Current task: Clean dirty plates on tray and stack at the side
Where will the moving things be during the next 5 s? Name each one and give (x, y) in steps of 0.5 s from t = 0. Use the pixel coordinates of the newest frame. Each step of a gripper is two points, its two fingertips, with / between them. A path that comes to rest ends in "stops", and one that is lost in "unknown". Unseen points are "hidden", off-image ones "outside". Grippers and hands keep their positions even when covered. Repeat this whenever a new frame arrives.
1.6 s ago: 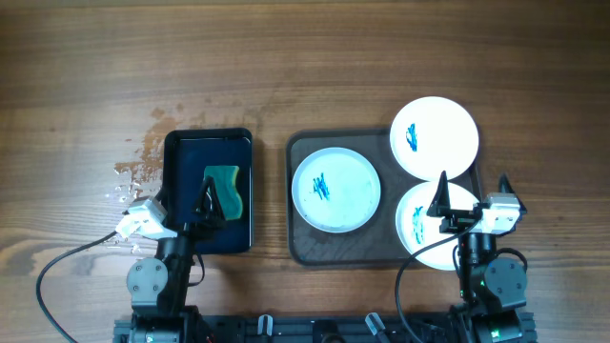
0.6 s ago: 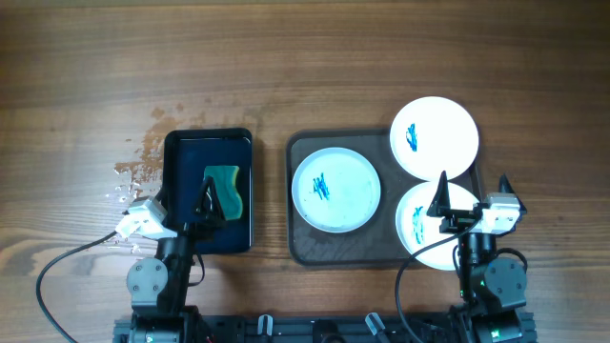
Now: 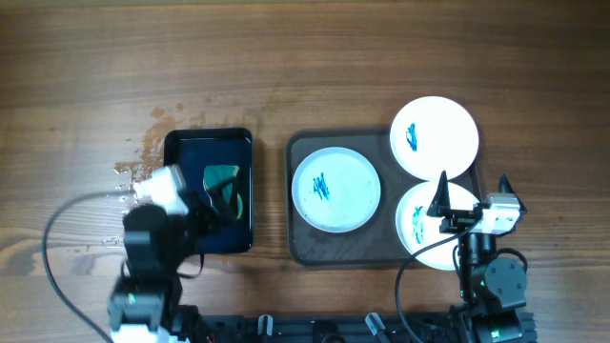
robot's left gripper: (197, 190)/(233, 180) (187, 166)/(232, 159) (201, 157)/(243, 154) (202, 157)/(244, 154) (202, 155)/(244, 152) (208, 157)/(239, 155) (200, 170)/(219, 168) (205, 196)/(205, 196) (233, 172)/(233, 172) (218, 201)/(239, 199) (198, 192)/(235, 186)
robot's right gripper: (444, 172)/(499, 175) (444, 172)/(499, 175) (444, 172)/(499, 175) (437, 174)/(492, 173) (405, 181)/(456, 163) (386, 191)/(432, 196) (372, 178)/(413, 183) (371, 178)/(412, 182) (370, 176)/(411, 180) (369, 178)/(409, 182) (368, 173)/(407, 175)

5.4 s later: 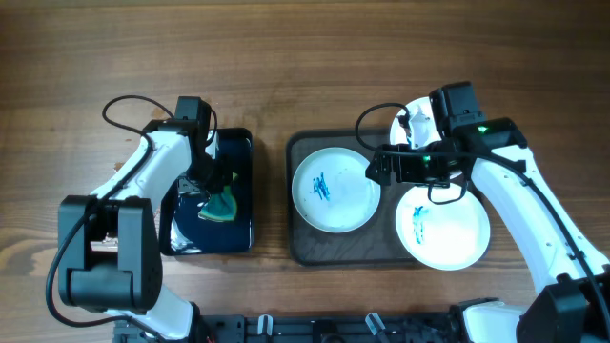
green and yellow sponge: (219, 197) (227, 175) (269, 171) (324, 174) (309, 174) (335, 192) (314, 182) (332, 196) (310, 181) (308, 178) (315, 173)
pale blue plate: (335, 190) (335, 190) (335, 190) (331, 175) (330, 181) (329, 184) (327, 184) (327, 189) (325, 187) (329, 183) (332, 182)
robot's left gripper: (220, 189)/(220, 189) (223, 165)/(223, 165) (268, 162)/(268, 162) (321, 167)/(322, 167) (301, 170)/(301, 170) (355, 211)/(355, 211) (306, 170)/(306, 170) (329, 197)/(330, 197) (302, 168)/(303, 168) (305, 183)/(305, 183) (324, 157)/(325, 157)
robot's right gripper: (368, 174)/(408, 177) (372, 158)/(402, 160) (371, 180)/(376, 181) (370, 182)/(370, 182) (370, 187)/(370, 188) (369, 191)/(370, 191) stops

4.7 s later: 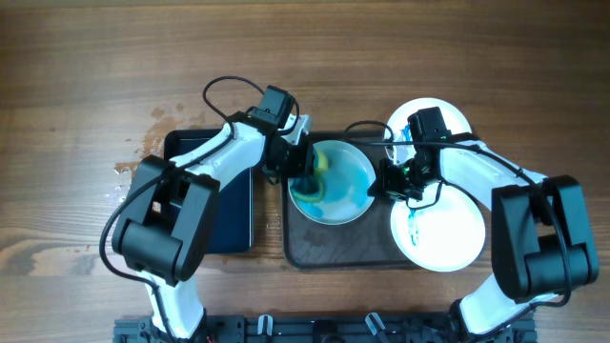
green and yellow sponge: (310, 179) (319, 168) (327, 170) (326, 168) (309, 146) (213, 144) (191, 145) (169, 146) (138, 154) (112, 162) (113, 162)
pale blue plate: (332, 182) (332, 181) (331, 183) (330, 185) (330, 186) (333, 190) (323, 181) (274, 166) (215, 161) (196, 148) (198, 143)
robot's left gripper: (311, 171)/(311, 171) (337, 153)/(337, 153) (306, 153)/(307, 153) (349, 184)/(349, 184) (313, 138)/(313, 138) (202, 132)/(202, 132) (186, 131)/(186, 131) (162, 135)/(162, 135) (123, 146)/(123, 146) (105, 155)/(105, 155) (106, 154)/(106, 154)
robot's right gripper: (370, 194)/(371, 194) (370, 194)/(371, 194) (369, 194)/(370, 194) (369, 194)/(370, 194) (369, 193)/(370, 193) (380, 182)/(380, 182) (383, 177)/(383, 177) (305, 151)/(306, 151) (259, 139)/(260, 139) (203, 123)/(203, 123) (210, 126)/(210, 126)

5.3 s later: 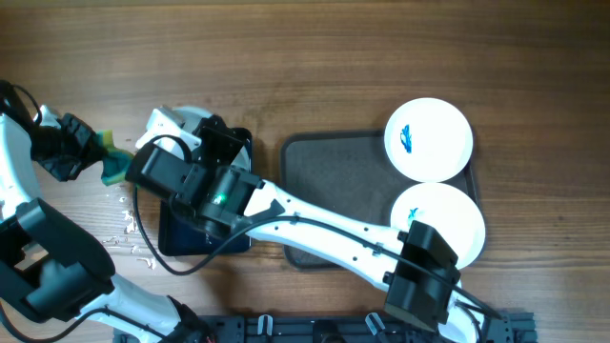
green and yellow sponge: (113, 161) (122, 157) (226, 144) (232, 146) (237, 151) (235, 166) (234, 182) (234, 185) (234, 185) (233, 183) (227, 175)
pale blue plate: (202, 147) (220, 164) (445, 48) (492, 98) (530, 139) stops
white plate: (429, 139) (429, 139) (429, 139) (429, 139) (429, 139) (429, 139) (429, 139) (418, 138) (387, 133) (344, 176) (323, 185)
robot's left gripper: (107, 153)/(107, 153) (114, 149)/(114, 149) (224, 131)/(224, 131) (238, 132)/(238, 132) (236, 135)/(236, 135) (228, 175)/(228, 175) (233, 174)/(233, 174) (233, 173)/(233, 173) (235, 173)/(235, 173) (236, 174)/(236, 174) (225, 167)/(225, 167)
robot's right gripper: (217, 115)/(217, 115) (252, 129)/(253, 129) (503, 61)/(503, 61) (563, 166)/(564, 166) (555, 137)/(569, 160) (478, 119)/(500, 136) (464, 140)/(484, 152) (454, 143)/(461, 147) (435, 146)/(435, 147) (389, 179)/(389, 179) (362, 181)/(363, 181)

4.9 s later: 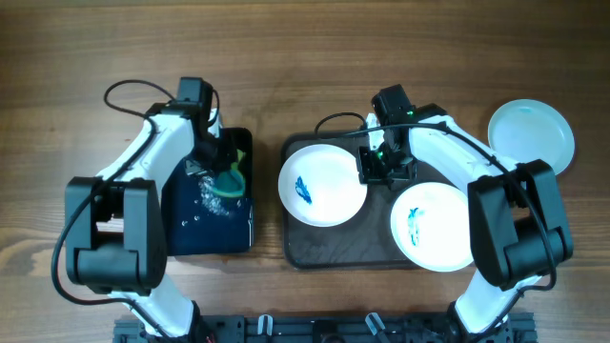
green and yellow sponge: (229, 177) (218, 165) (190, 160) (189, 154) (238, 165) (322, 169) (323, 175) (339, 187) (323, 168) (333, 187) (319, 180)
white plate: (323, 185) (323, 185) (323, 185) (323, 185) (329, 180) (337, 175) (339, 173) (340, 175) (340, 175) (342, 182) (339, 182)
robot's left gripper: (228, 167)/(228, 167) (215, 156)/(215, 156) (171, 156)/(171, 156) (168, 153)/(169, 153) (237, 159)/(237, 159) (317, 148)/(317, 148) (326, 172)/(326, 172) (327, 172)/(327, 172) (331, 165)/(331, 165) (326, 181)/(326, 181) (327, 176)/(327, 176)
robot's right gripper: (362, 181)/(363, 181) (362, 181)/(363, 181) (362, 181)/(363, 181) (362, 181)/(363, 181) (369, 179)/(369, 179) (380, 173)/(380, 173) (382, 177)/(382, 177) (381, 178)/(382, 178) (384, 180)/(384, 180) stops

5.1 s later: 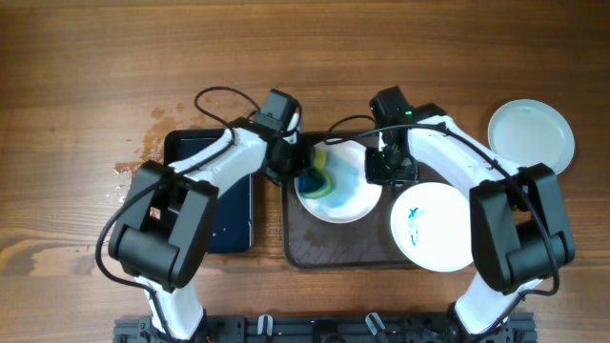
green and yellow sponge: (315, 176) (287, 181) (240, 176) (188, 168) (159, 155) (129, 155) (123, 162) stops
white plate: (338, 181) (340, 179) (330, 169) (317, 157) (283, 154) (245, 145) (224, 154) (200, 140) (204, 132) (211, 136) (215, 139)
robot's left gripper: (309, 170)/(309, 170) (308, 176)/(308, 176) (218, 170)/(218, 170) (178, 155)/(178, 155) (158, 145)/(158, 145) (106, 149)/(106, 149) (108, 153)/(108, 153) stops
robot's right gripper: (381, 182)/(382, 182) (383, 181)/(383, 181) (382, 177)/(382, 177) (360, 144)/(360, 144) (328, 136)/(328, 136) (279, 132)/(280, 131) (246, 132)/(246, 132) (212, 112)/(213, 111) (216, 101)/(217, 101) (216, 110)/(216, 110) (251, 124)/(251, 124)

